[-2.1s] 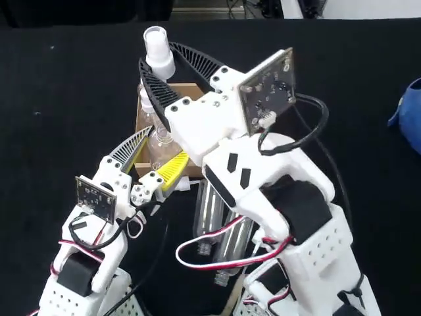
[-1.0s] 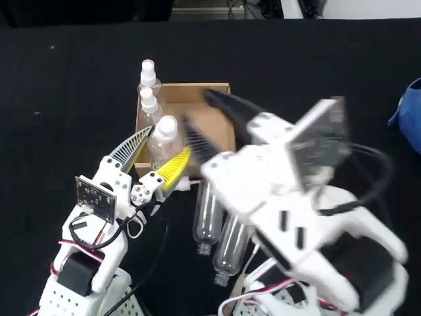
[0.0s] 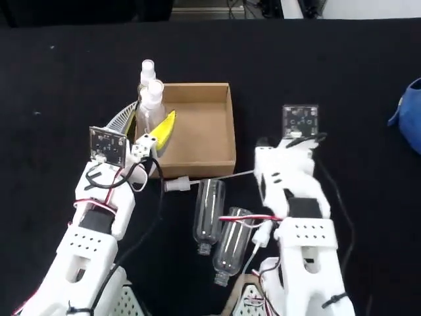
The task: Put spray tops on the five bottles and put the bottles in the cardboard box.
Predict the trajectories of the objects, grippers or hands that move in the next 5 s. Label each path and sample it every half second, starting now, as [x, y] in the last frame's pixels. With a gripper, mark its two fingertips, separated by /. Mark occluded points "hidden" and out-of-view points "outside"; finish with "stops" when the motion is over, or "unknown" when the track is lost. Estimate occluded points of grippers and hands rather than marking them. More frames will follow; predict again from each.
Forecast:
white spray top: [154, 93] [159, 98] [157, 106] [156, 113] [149, 117] [144, 119] [144, 120] [144, 123] [145, 127] stops
clear plastic bottle: [153, 120] [156, 124] [156, 130] [155, 136] [151, 138] [149, 139] [148, 140] [149, 142] [149, 144] stops
left gripper: [138, 101]/[175, 111] [143, 107]/[177, 117] [143, 113]/[177, 121] [144, 118]/[176, 126] [138, 123]/[171, 129] [134, 125]/[167, 130] [134, 126]/[167, 130] [130, 125]/[174, 134] [126, 125]/[174, 133] [123, 130]/[172, 138] [119, 144]/[169, 150]
right gripper: [261, 139]/[291, 137] [251, 142]/[282, 139] [251, 142]/[282, 139] [251, 142]/[282, 139] [251, 142]/[282, 139] [251, 142]/[282, 139] [251, 142]/[282, 139] [251, 142]/[281, 138] [251, 142]/[281, 139] [252, 143]/[282, 140] [255, 145]/[285, 142]

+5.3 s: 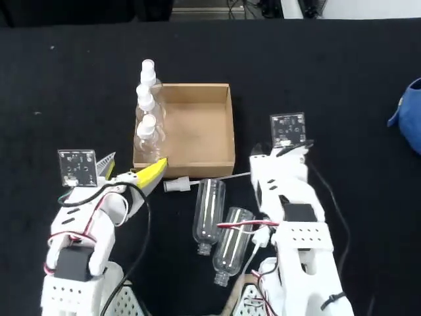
clear plastic bottle: [233, 245] [233, 245] [233, 245] [233, 245] [233, 245] [233, 245] [232, 246] [227, 254] [218, 255] [208, 251] [200, 251]
clear plastic bottle: [209, 215] [209, 215] [209, 215] [209, 215] [209, 215] [209, 215] [209, 215] [207, 216] [201, 215] [195, 213] [192, 210]
left gripper: [116, 152]/[167, 158] [114, 169]/[165, 174] [105, 175]/[155, 177] [68, 173]/[118, 164] [60, 174]/[110, 162] [53, 176]/[102, 159] stops
right gripper: [257, 145]/[287, 143] [265, 162]/[292, 151] [260, 205]/[277, 183] [235, 224]/[245, 197] [252, 223]/[268, 199] [270, 223]/[291, 202] [253, 240]/[263, 212] [242, 254]/[242, 224] [234, 258]/[231, 228] [221, 258]/[220, 226] [209, 261]/[209, 228]

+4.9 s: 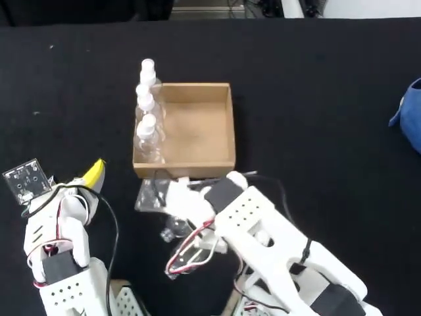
clear plastic bottle: [200, 250] [201, 257] [200, 257] [199, 253] [200, 255] [179, 232] [143, 199] [114, 190] [126, 182] stops
left gripper: [53, 176]/[102, 159] [40, 178]/[89, 158] [18, 190]/[64, 157] [18, 190]/[64, 157] [18, 189]/[64, 156] [18, 188]/[63, 155] [18, 188]/[62, 155] [18, 190]/[62, 157] [21, 188]/[66, 157] [41, 180]/[90, 159] [72, 173]/[123, 170]
right gripper: [209, 259]/[210, 225] [210, 269]/[201, 239] [207, 271]/[201, 241] [207, 268]/[203, 239] [207, 269]/[204, 240] [183, 247]/[187, 220] [143, 215]/[157, 191] [110, 207]/[131, 187] [131, 196]/[156, 173] [193, 174]/[217, 155] [242, 166]/[269, 156]

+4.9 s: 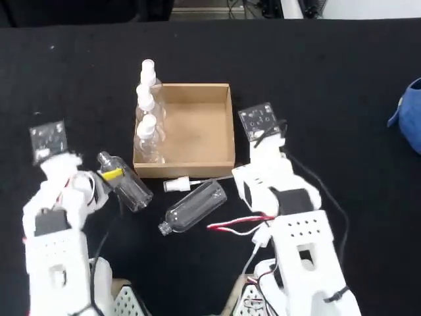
clear plastic bottle: [126, 182] [123, 182] [109, 180] [109, 180] [109, 180] [101, 179] [84, 200] [64, 223] [65, 226] stops
left gripper: [71, 174]/[122, 171] [70, 171]/[122, 169] [50, 177]/[101, 171] [46, 165]/[96, 157] [77, 172]/[128, 168] [79, 190]/[120, 190] [66, 206]/[94, 220] [43, 224]/[64, 247] stops

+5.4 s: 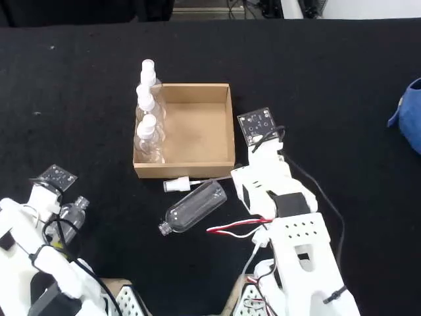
clear plastic bottle: [65, 226] [75, 209] [85, 192] [91, 176] [92, 172] stops
white spray top: [258, 244] [258, 244] [258, 244] [258, 244] [258, 244] [257, 246] [256, 248] [251, 251] [233, 249] [237, 237] [270, 213]
left gripper: [45, 228]/[67, 249] [58, 216]/[84, 229] [70, 204]/[102, 210] [78, 193]/[110, 194] [80, 190]/[111, 190] stops
right gripper: [241, 168]/[268, 159] [258, 186]/[284, 175] [275, 204]/[299, 190] [259, 219]/[282, 207] [255, 232]/[277, 221] [259, 238]/[275, 224] [263, 243]/[272, 225] [261, 247]/[259, 232] [253, 251]/[249, 237] [257, 244]/[257, 229] [291, 223]/[293, 208]

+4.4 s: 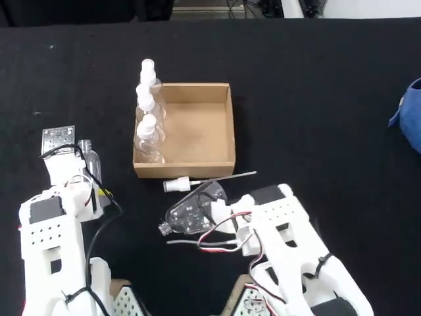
clear plastic bottle: [93, 174] [93, 173] [128, 153] [171, 128] [208, 108] [224, 108] [237, 109] stops
white spray top: [230, 242] [263, 218] hidden hidden hidden hidden [362, 186] [371, 200] [374, 220] [355, 232] [344, 234]
left gripper: [81, 194]/[112, 194] [81, 192]/[112, 192] [113, 165]/[149, 176] [154, 132]/[194, 156] [190, 105]/[234, 140] [205, 102]/[248, 140] [218, 100]/[260, 141] stops
right gripper: [251, 248]/[249, 234] [284, 227]/[286, 212] [312, 216]/[317, 209] [338, 208]/[346, 211] [358, 203]/[368, 211] [353, 204]/[361, 200] [346, 204]/[350, 190] [352, 213]/[354, 199] [353, 221]/[356, 207] [342, 225]/[352, 217] [334, 227]/[347, 221]

